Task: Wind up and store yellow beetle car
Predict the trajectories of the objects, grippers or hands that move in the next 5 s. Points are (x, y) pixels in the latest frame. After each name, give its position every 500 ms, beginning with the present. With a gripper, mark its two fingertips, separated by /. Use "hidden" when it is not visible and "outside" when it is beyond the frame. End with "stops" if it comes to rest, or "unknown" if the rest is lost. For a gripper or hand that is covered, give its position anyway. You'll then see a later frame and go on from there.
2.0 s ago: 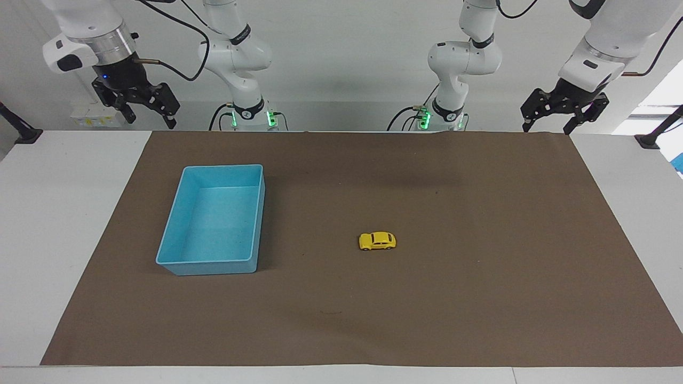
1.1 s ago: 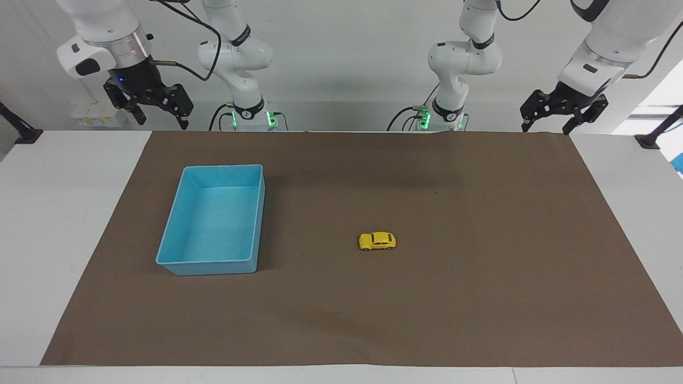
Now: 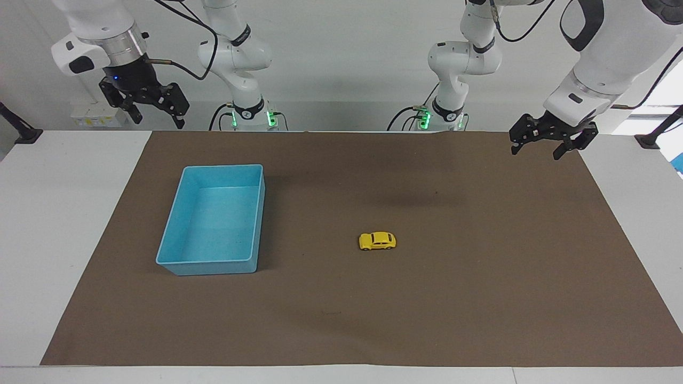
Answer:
yellow beetle toy car: (377, 241) (377, 241) (377, 241) (377, 241) (377, 241) (377, 241) (377, 241) (378, 241) (381, 237) (395, 236) (402, 236)
robot's left gripper: (505, 159)/(544, 169) (489, 170)/(523, 192) (471, 189)/(493, 218) (436, 213)/(447, 241) (412, 217)/(420, 244) (375, 222)/(382, 247) (375, 225)/(381, 247) (378, 234)/(382, 245) (381, 229)/(384, 240) (394, 229)/(398, 240) (409, 230)/(412, 242)

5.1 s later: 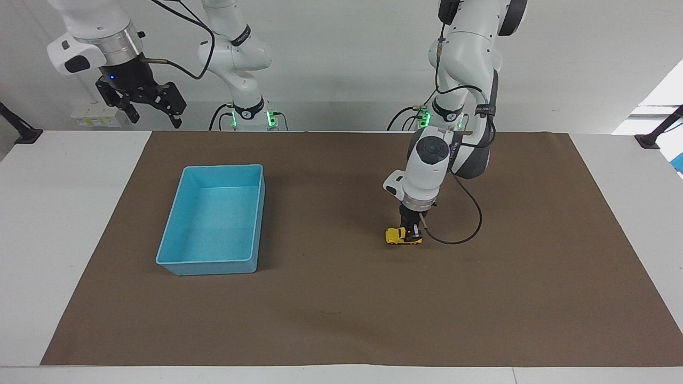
yellow beetle toy car: (403, 236) (416, 238) (421, 239) (375, 235) (296, 227) (285, 224) stops
robot's left gripper: (412, 231)/(415, 242) (423, 233)/(426, 244) (427, 233)/(430, 246) (426, 225)/(434, 250) (435, 212)/(456, 236) (466, 199)/(501, 212) (504, 184)/(543, 190) (535, 151)/(574, 155) (530, 135)/(568, 136) (533, 131)/(570, 132) (533, 130)/(570, 131)
robot's right gripper: (137, 120)/(177, 125) (137, 120)/(177, 125) (137, 119)/(177, 125) (137, 119)/(177, 125) (137, 119)/(177, 125) (139, 120)/(179, 124) (138, 119)/(177, 124) (142, 106)/(181, 111) (146, 101)/(185, 104) (145, 109)/(185, 96) (194, 136)/(216, 112)

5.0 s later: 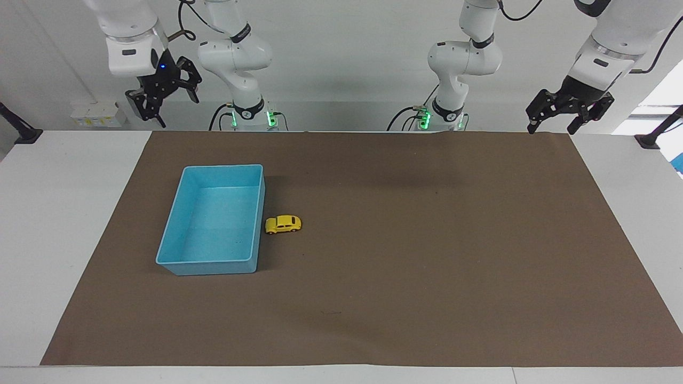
yellow beetle toy car: (283, 224) (283, 224) (283, 224) (283, 224) (282, 221) (280, 207) (257, 188) (225, 190) (220, 205) (225, 217) (225, 219)
robot's right gripper: (201, 139)/(222, 114) (255, 182)/(265, 156) (277, 213)/(283, 188) (280, 223)/(285, 199) (285, 230)/(287, 212) (282, 219)/(284, 207) (260, 189)/(263, 176) (220, 196)/(223, 183) (222, 213)/(225, 201) (224, 221)/(227, 205) (215, 216)/(222, 189)

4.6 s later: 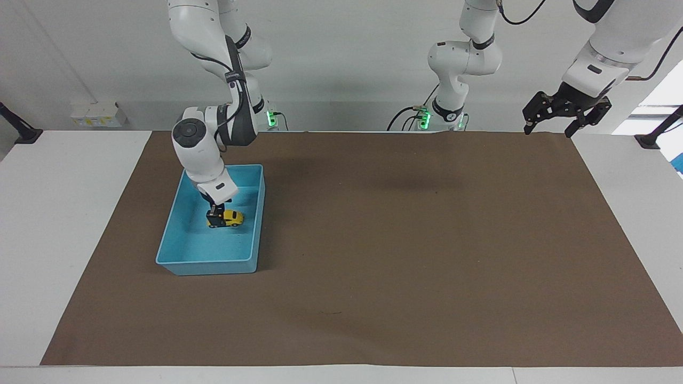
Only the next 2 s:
robot's right gripper: (222, 223)/(227, 203) (210, 208)/(219, 181) (192, 175)/(216, 152) (177, 137)/(215, 127) (162, 125)/(200, 127)

